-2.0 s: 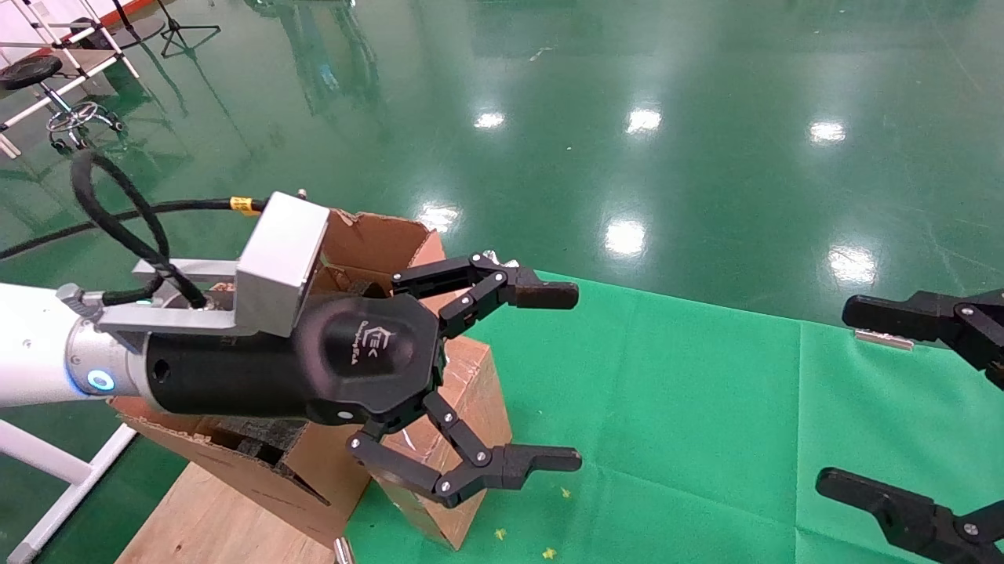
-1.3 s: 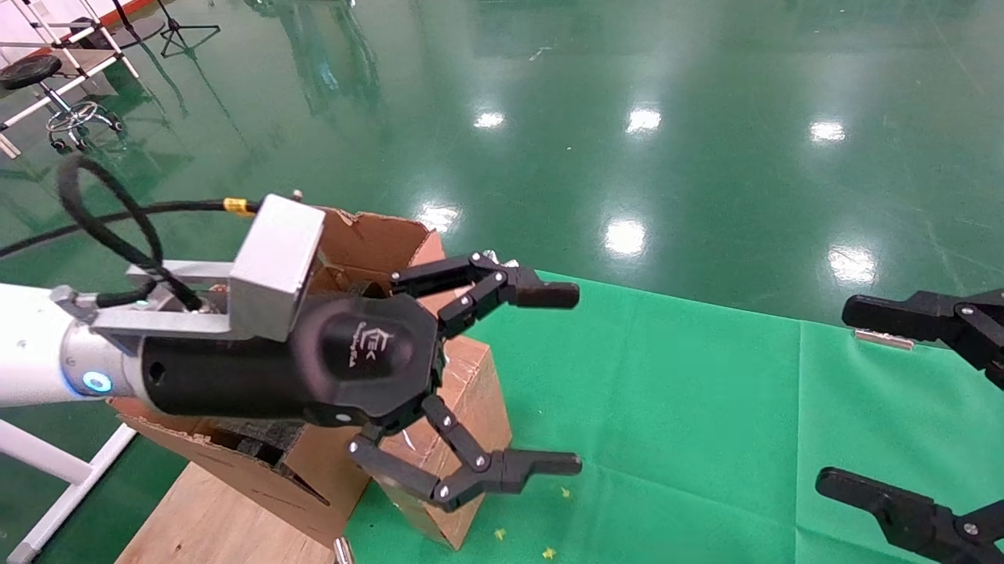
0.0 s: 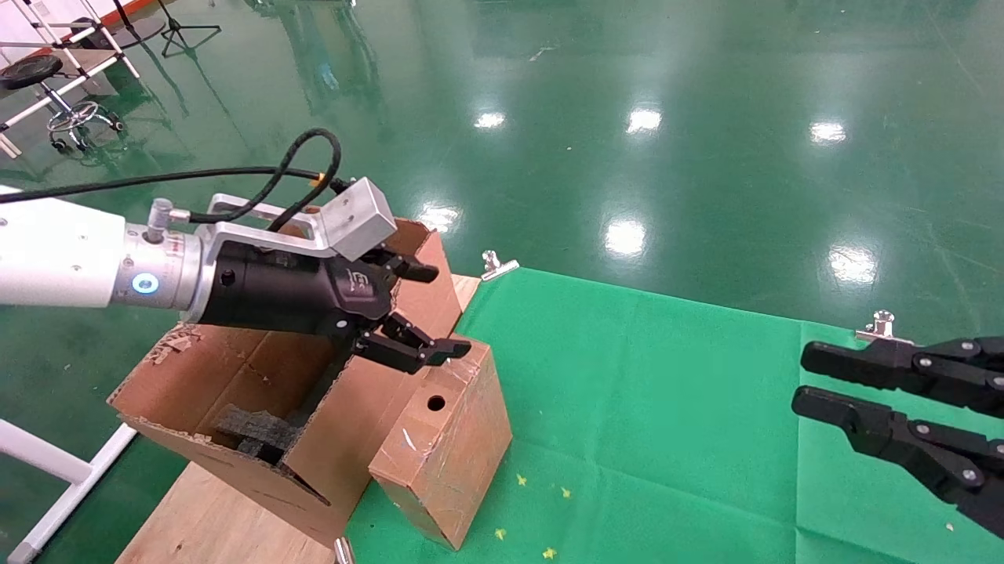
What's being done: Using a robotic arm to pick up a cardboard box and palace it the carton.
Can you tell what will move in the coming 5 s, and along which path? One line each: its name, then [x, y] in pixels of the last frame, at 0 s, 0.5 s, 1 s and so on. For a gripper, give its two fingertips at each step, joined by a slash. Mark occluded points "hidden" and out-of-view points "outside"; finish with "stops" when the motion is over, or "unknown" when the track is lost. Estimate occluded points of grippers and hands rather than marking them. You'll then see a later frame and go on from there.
small brown cardboard box: [444, 442] [444, 442] [444, 442] [443, 442] [438, 441] [433, 441] [427, 407] [417, 284] [318, 176] [225, 268] [218, 290]
robot's left gripper: [467, 341]/[447, 277] [450, 383]/[432, 322] [459, 426]/[437, 369] [470, 422]/[446, 367] [470, 422]/[448, 365] [471, 420]/[450, 368] [470, 401]/[456, 366] [449, 278]/[440, 263] [320, 127]/[309, 116] [247, 202]/[235, 193] [230, 237]/[218, 230]
robot's right gripper: [957, 456]/[965, 398] [955, 432]/[956, 418] [955, 429]/[956, 421] [955, 429]/[956, 421] [955, 429]/[956, 420] [955, 441]/[960, 409] [967, 481]/[979, 382] [993, 521]/outside [1002, 535]/outside stops

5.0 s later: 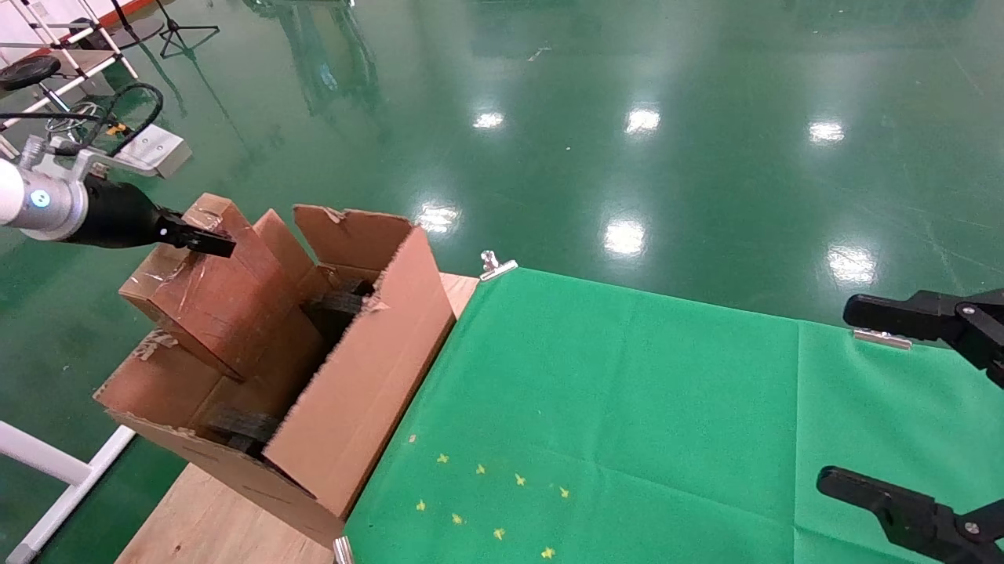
small brown cardboard box: [216, 287] [239, 325] [256, 353] [262, 363] [264, 366] [282, 373] [309, 385] stops
robot's left gripper: [230, 235]/[218, 228] [246, 283]/[236, 276] [265, 322]/[255, 316] [278, 336]/[268, 329] [280, 338]/[269, 330] [284, 334]/[264, 319] [298, 281]/[264, 259] [320, 263]/[282, 238] [396, 254]/[363, 222] [470, 263]/[442, 218] [535, 315]/[517, 239]

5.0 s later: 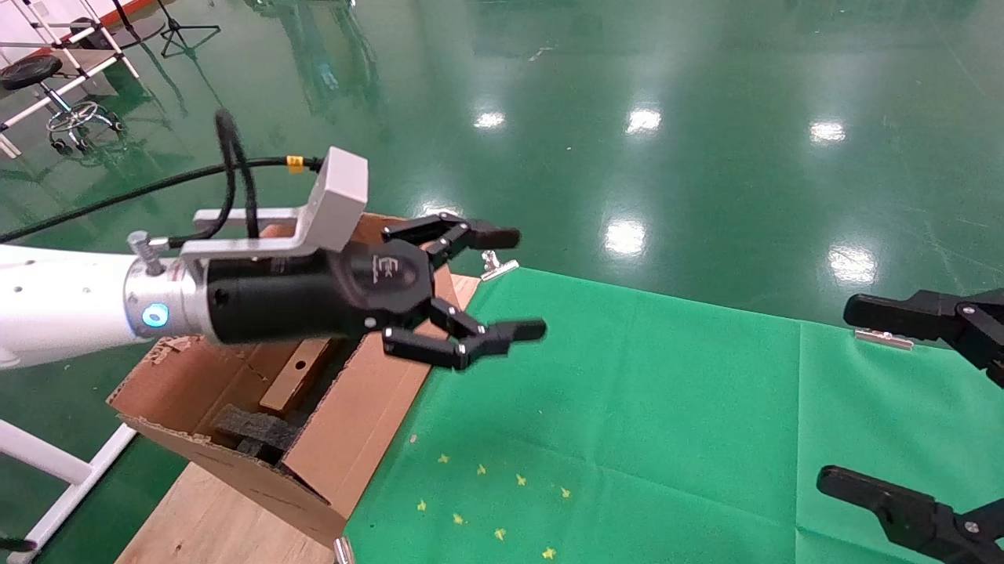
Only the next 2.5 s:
robot's left gripper: [535, 315]/[517, 239] [572, 449]/[572, 311] [573, 461]/[575, 317] [572, 448]/[572, 310] stops

